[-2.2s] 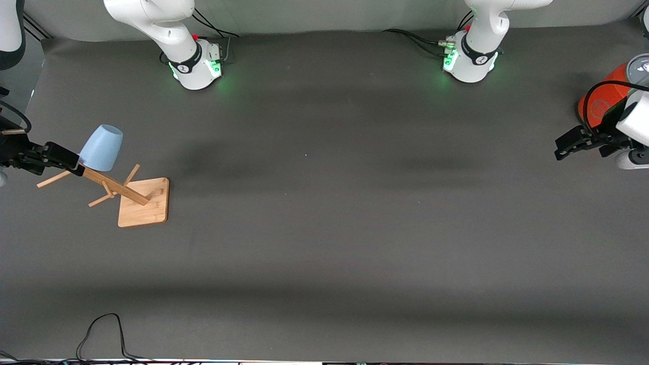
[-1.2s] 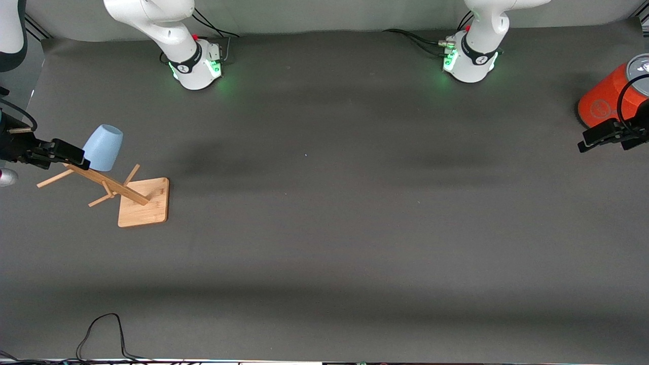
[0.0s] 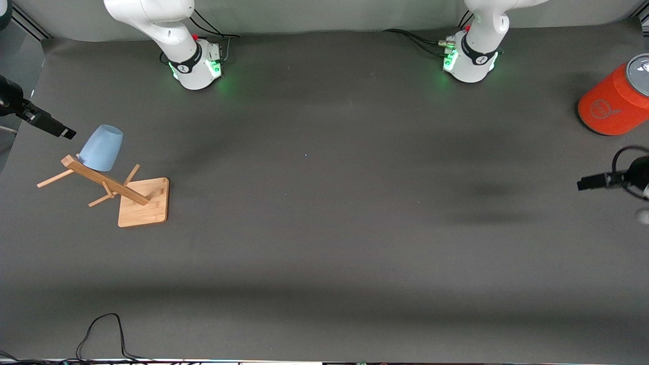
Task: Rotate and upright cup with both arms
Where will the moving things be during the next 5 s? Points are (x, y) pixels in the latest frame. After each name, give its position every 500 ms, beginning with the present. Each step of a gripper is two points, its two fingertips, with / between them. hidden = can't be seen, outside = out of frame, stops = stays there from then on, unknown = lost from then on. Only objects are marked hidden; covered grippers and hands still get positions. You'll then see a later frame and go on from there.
light blue cup: (101, 148) (101, 148) (101, 148) (101, 148) (101, 147) (100, 145) (105, 137) (140, 111) (213, 100) (300, 119) (343, 140)
robot's left gripper: (579, 186)/(617, 184) (562, 211)/(596, 209) (557, 220)/(589, 217) stops
robot's right gripper: (49, 119)/(73, 136) (63, 122)/(82, 143) (80, 134)/(98, 154) (93, 140)/(111, 160) (96, 144)/(111, 160) (96, 144)/(111, 160) (91, 133)/(107, 150) (119, 103)/(134, 123) (207, 88)/(218, 112) (300, 110)/(305, 136) (348, 135)/(348, 159)

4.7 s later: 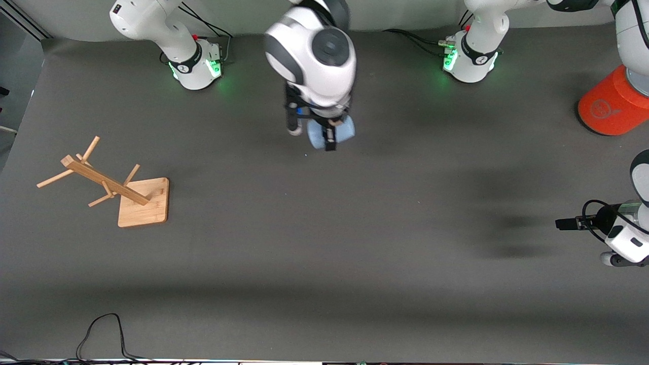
light blue cup: (331, 131) (351, 146) (363, 157) (365, 160) (364, 162) (364, 163) (364, 163) (364, 163) hidden (364, 163) (364, 163)
robot's left gripper: (558, 224)/(590, 221) (558, 224)/(590, 222) (558, 224)/(590, 222) (553, 224)/(585, 222) (536, 220)/(568, 218) (528, 214)/(560, 211) (494, 212)/(526, 206) (433, 214)/(465, 208) (368, 209)/(400, 204) (356, 190)/(388, 188) (355, 174)/(384, 174)
robot's right gripper: (325, 120)/(328, 145) (355, 141)/(354, 163) (358, 149)/(357, 169) (360, 151)/(359, 173) (363, 152)/(361, 175) (358, 135)/(357, 161) (295, 123)/(303, 155) (189, 125)/(209, 157) (86, 134)/(114, 156) (46, 160)/(79, 167) (43, 173)/(80, 175)

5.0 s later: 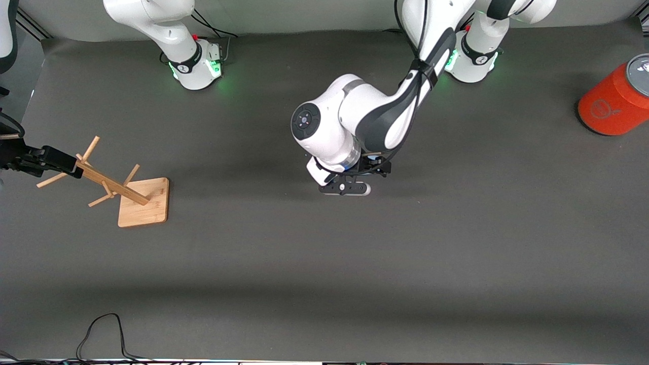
light blue cup: (364, 163) (364, 163) (364, 163) (364, 162) (367, 155) (368, 151) (369, 152) (371, 155) (373, 157) (381, 159) (391, 163)
robot's left gripper: (355, 174)/(384, 174) (362, 175)/(388, 175) (345, 175)/(371, 175) (338, 167)/(361, 169) (349, 159)/(368, 165) (357, 161)/(366, 165) (354, 161)/(369, 168) (352, 161)/(372, 169) (363, 163)/(369, 166) (373, 165)/(375, 165) (397, 175)/(399, 175)

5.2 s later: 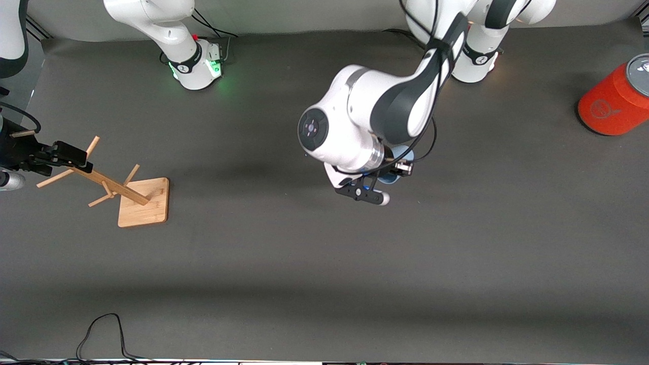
light blue cup: (396, 165) (390, 178) (384, 190) (377, 200) (368, 202) (364, 201) (362, 199) stops
robot's left gripper: (400, 172)/(403, 173) (382, 191)/(385, 191) (395, 206)/(398, 205) (386, 203)/(388, 202) (375, 205)/(377, 204) (368, 207)/(384, 203) (376, 210)/(405, 201) (390, 202)/(426, 192) (478, 205)/(521, 195) (536, 169)/(580, 159) (558, 162)/(601, 154)

